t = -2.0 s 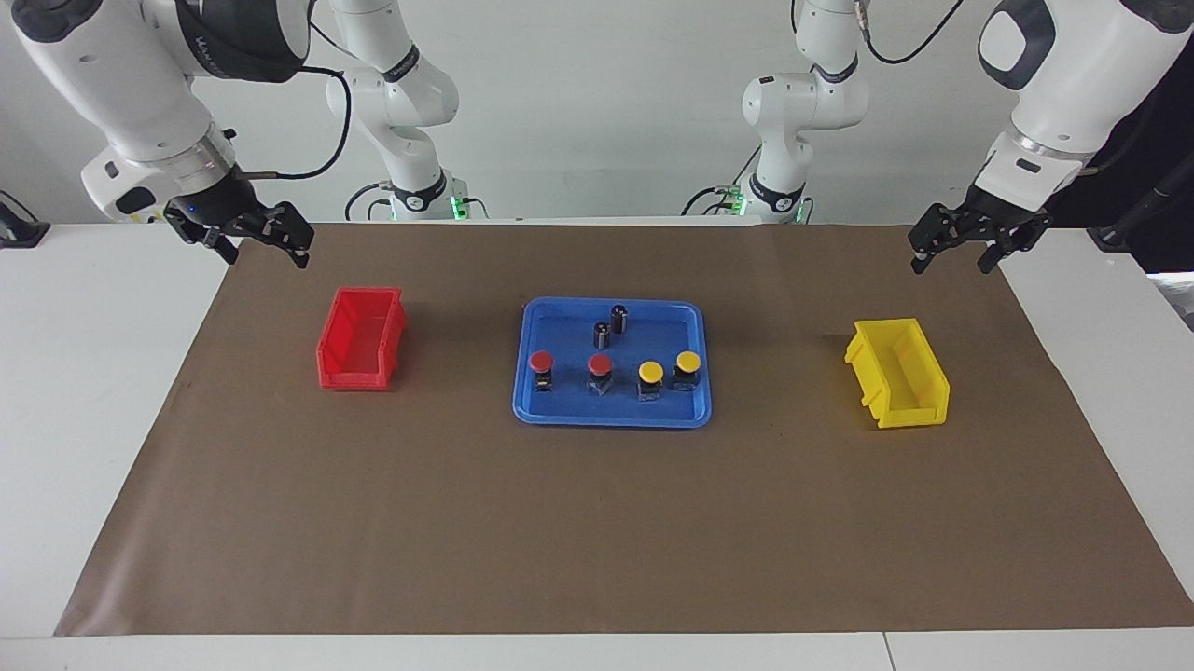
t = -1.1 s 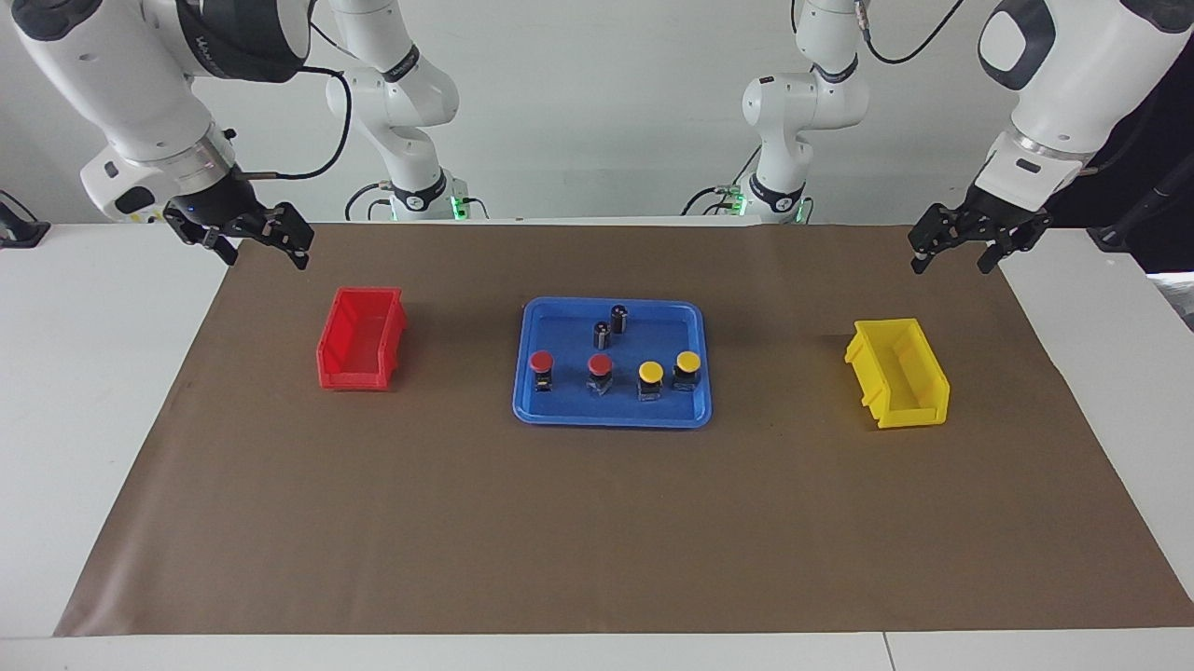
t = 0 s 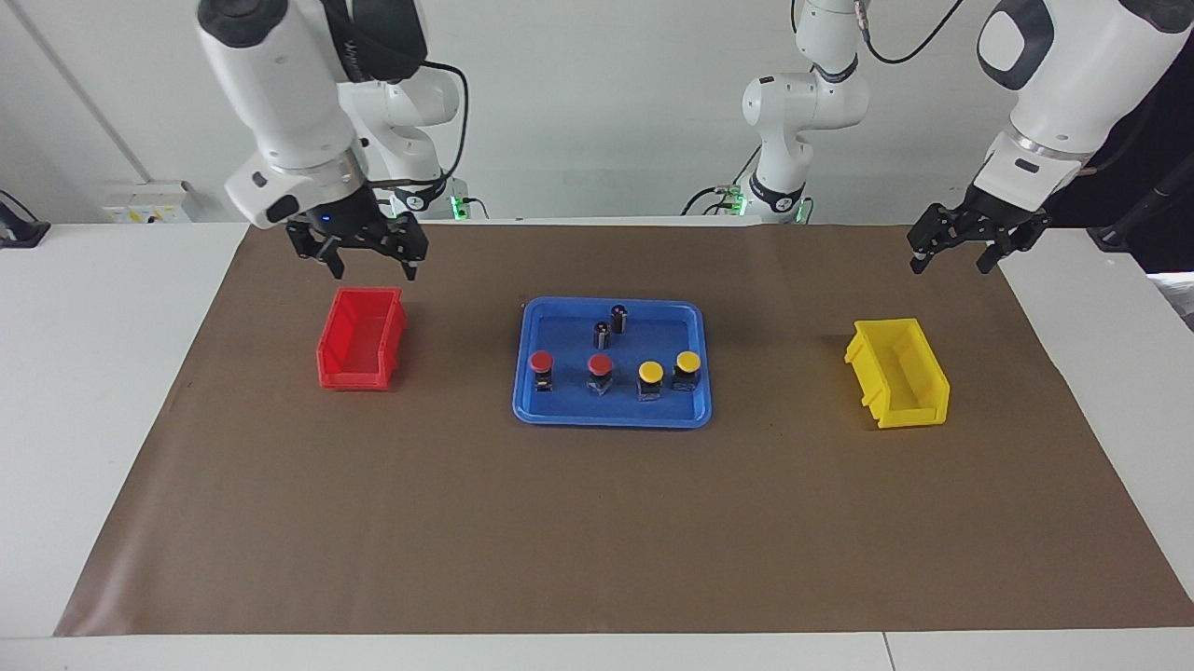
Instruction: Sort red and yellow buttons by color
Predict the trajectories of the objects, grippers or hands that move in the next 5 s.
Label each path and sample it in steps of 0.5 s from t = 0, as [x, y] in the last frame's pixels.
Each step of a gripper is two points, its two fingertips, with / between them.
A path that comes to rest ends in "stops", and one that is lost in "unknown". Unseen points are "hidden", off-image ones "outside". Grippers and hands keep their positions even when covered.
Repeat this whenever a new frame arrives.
red push button: [541, 371] [541, 371] [541, 371] [541, 371] [541, 371] [541, 371] [541, 370] [454, 337] [349, 299] [352, 310] [362, 317]
robot's left gripper: [921, 269]/[982, 268] [918, 269]/[980, 268] [918, 269]/[980, 268] [919, 269]/[981, 268] [919, 269]/[981, 268] [918, 269]/[980, 269] [916, 269]/[978, 269] [804, 302]/[862, 298] [668, 343]/[720, 338] [662, 363]/[709, 358] [669, 361]/[705, 357]
robot's right gripper: [342, 274]/[409, 275] [505, 344]/[562, 343] [519, 359]/[568, 358] [523, 362]/[561, 361] [521, 364]/[557, 363] [524, 365]/[555, 364] [530, 366]/[552, 365] [454, 332]/[480, 331] [332, 292]/[356, 288] [337, 305]/[360, 301] [347, 313]/[369, 309]

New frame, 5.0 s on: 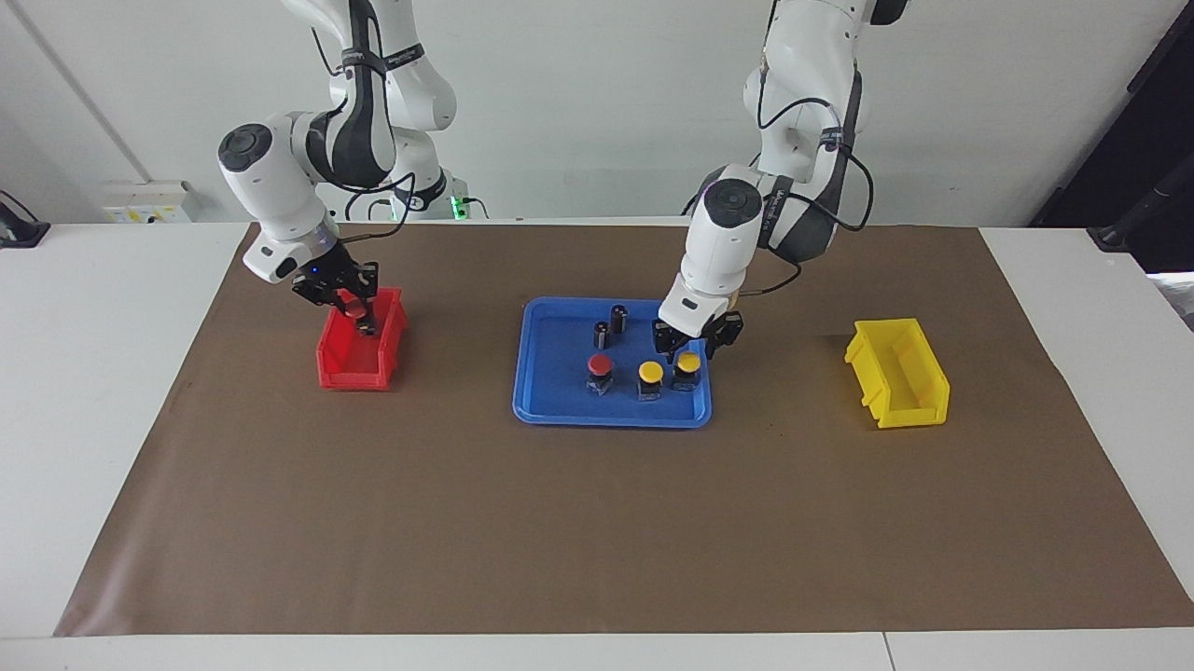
red push button: [599, 373] [599, 373] [599, 373] [599, 373] [599, 373] [599, 373] [599, 373] [599, 373] [589, 374] [567, 376] [479, 359]
yellow push button: [687, 369] [687, 369] [691, 368] [776, 331] [896, 332] [905, 343] [904, 354] [897, 354] stops
robot's left gripper: [669, 361]/[705, 357] [675, 362]/[700, 359] [678, 359]/[700, 356] [771, 318]/[794, 315] [895, 318]/[918, 317] [902, 330]/[925, 328] [900, 345]/[921, 343] [887, 349]/[908, 347] [885, 349]/[922, 346] [916, 303]/[970, 301] [929, 250]/[992, 254]
robot's right gripper: [347, 313]/[369, 309] [352, 315]/[373, 311] [349, 315]/[376, 310] [341, 308]/[373, 302] [453, 318]/[496, 314] [565, 360]/[608, 357] [582, 375]/[622, 372] [583, 371]/[621, 368] [587, 373]/[615, 371] [577, 378]/[601, 377] [466, 340]/[492, 340]

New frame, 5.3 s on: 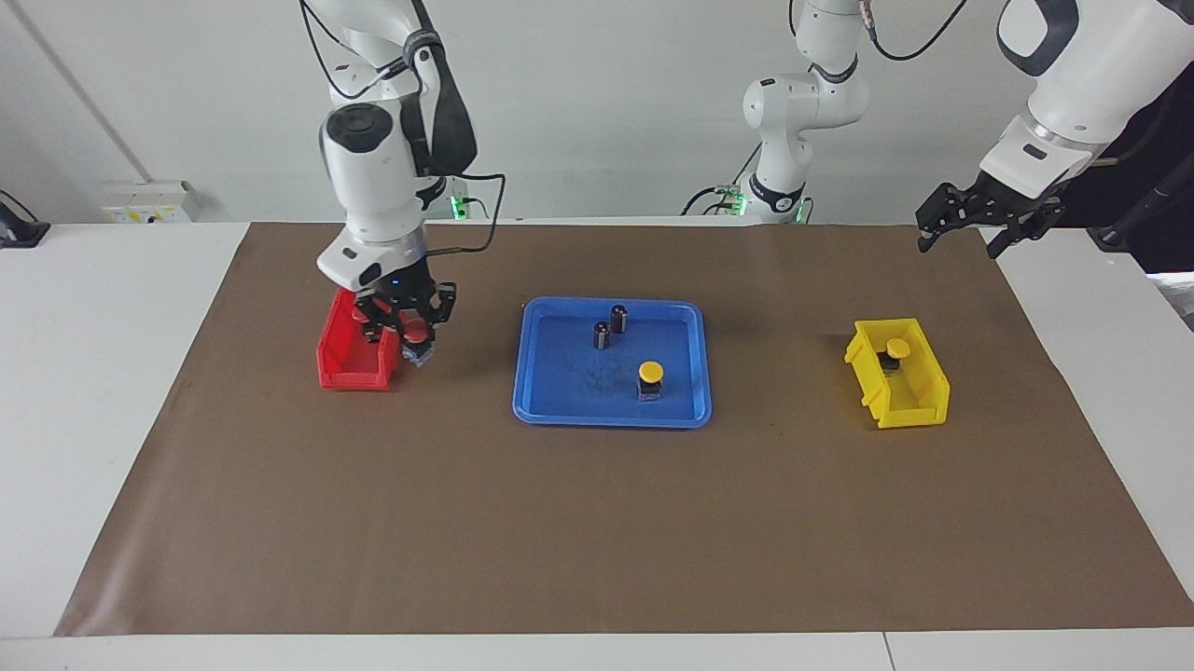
red push button: [416, 345] [356, 347] stops
yellow push button: [649, 380] [649, 380] [649, 380] [649, 380] [649, 380] [715, 378] [800, 376] [898, 378] [936, 384] [923, 391] [914, 393]
robot's left gripper: [927, 247]/[992, 252] [829, 285]/[891, 287] [678, 334]/[732, 327] [632, 365]/[681, 356] [630, 380]/[672, 370] [642, 379]/[663, 374] [748, 360]/[772, 354] [926, 370]/[951, 367] [930, 379]/[954, 377] [922, 386]/[943, 382] [905, 394]/[925, 388]
robot's right gripper: [406, 339]/[432, 337] [340, 344]/[364, 341] [342, 334]/[365, 332] [343, 340]/[366, 338] [348, 347]/[371, 344] [341, 346]/[377, 342] [342, 342]/[378, 338] [325, 324]/[368, 318] [270, 261]/[334, 256] [202, 242]/[272, 240] [199, 233]/[266, 233]

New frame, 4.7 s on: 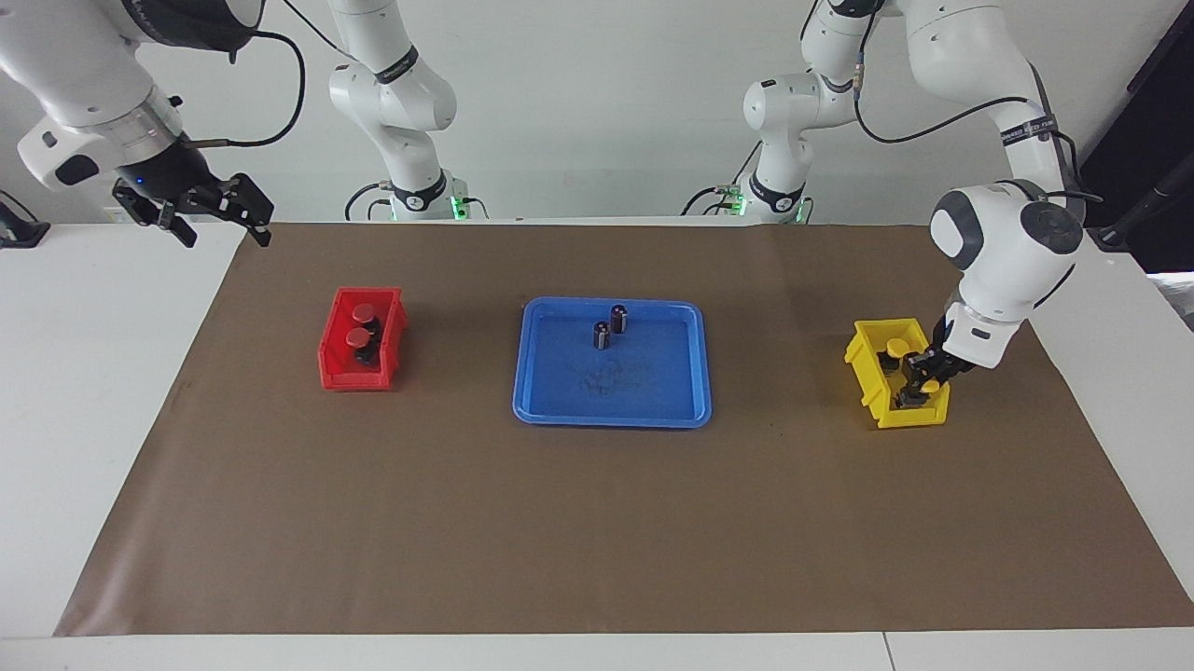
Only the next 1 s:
robot's left gripper: [915, 390]/[936, 385] [903, 393]/[927, 388] [900, 371]/[952, 367]

